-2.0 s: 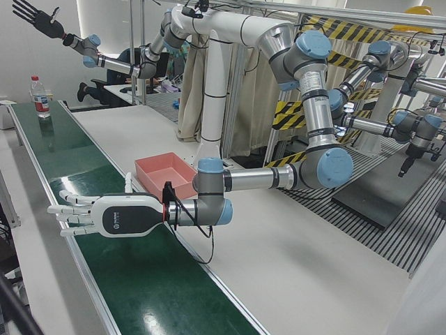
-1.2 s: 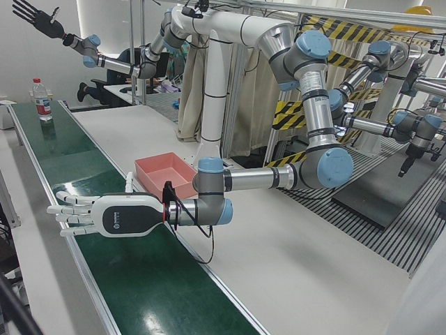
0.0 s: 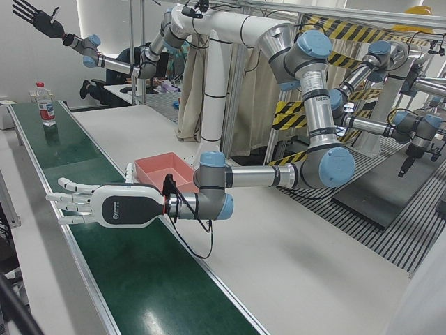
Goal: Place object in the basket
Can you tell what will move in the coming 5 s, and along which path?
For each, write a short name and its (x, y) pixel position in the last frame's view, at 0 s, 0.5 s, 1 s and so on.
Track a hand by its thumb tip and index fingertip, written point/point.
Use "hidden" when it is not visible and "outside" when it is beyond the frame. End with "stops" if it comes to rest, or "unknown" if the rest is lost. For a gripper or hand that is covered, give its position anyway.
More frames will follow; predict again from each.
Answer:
clear plastic bottle with red cap: (46, 105) (47, 107) (49, 109) (50, 111) (52, 113) (54, 116) (55, 118) (57, 120) (59, 123) (61, 125) (63, 128)
right white robot hand: (130, 164)/(59, 181) (130, 164)/(58, 181) (130, 164)/(57, 181) (131, 164)/(58, 180) (131, 163)/(59, 179) (131, 163)/(59, 179) (131, 163)/(59, 179) (132, 164)/(59, 180) (131, 165)/(62, 184) (130, 167)/(67, 190) (131, 167)/(66, 187)

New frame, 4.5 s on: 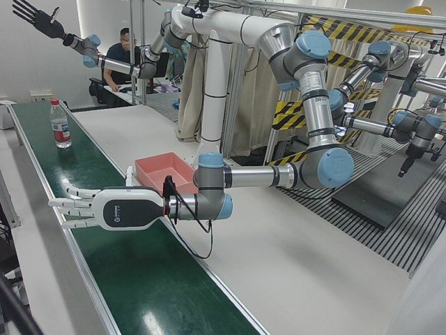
clear plastic bottle with red cap: (61, 125) (63, 127) (65, 130) (67, 133) (69, 136) (71, 139) (73, 142) (75, 145) (77, 148) (80, 152) (82, 155)
right white robot hand: (130, 167)/(67, 190) (131, 167)/(66, 187) (131, 166)/(66, 184) (128, 162)/(62, 179) (122, 157)/(56, 171) (117, 151)/(50, 164) (115, 152)/(50, 165) (114, 156)/(51, 168) (113, 158)/(52, 171) (112, 154)/(53, 165) (111, 151)/(52, 161)

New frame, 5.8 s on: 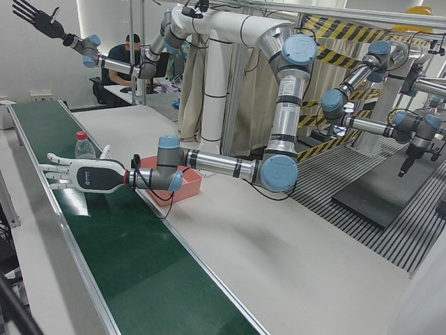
clear plastic bottle with red cap: (86, 161) (88, 163) (89, 161) (93, 148) (109, 135) (128, 125) (143, 124) (154, 150) (165, 174) (181, 179) (184, 179)
right white robot hand: (109, 146)/(47, 155) (107, 151)/(58, 157) (105, 152)/(68, 155) (102, 142)/(75, 140) (117, 129)/(93, 127) (135, 120)/(113, 117) (150, 118)/(129, 117) (162, 106)/(137, 114) (171, 97)/(141, 112) (177, 102)/(138, 113) (178, 104)/(137, 114)

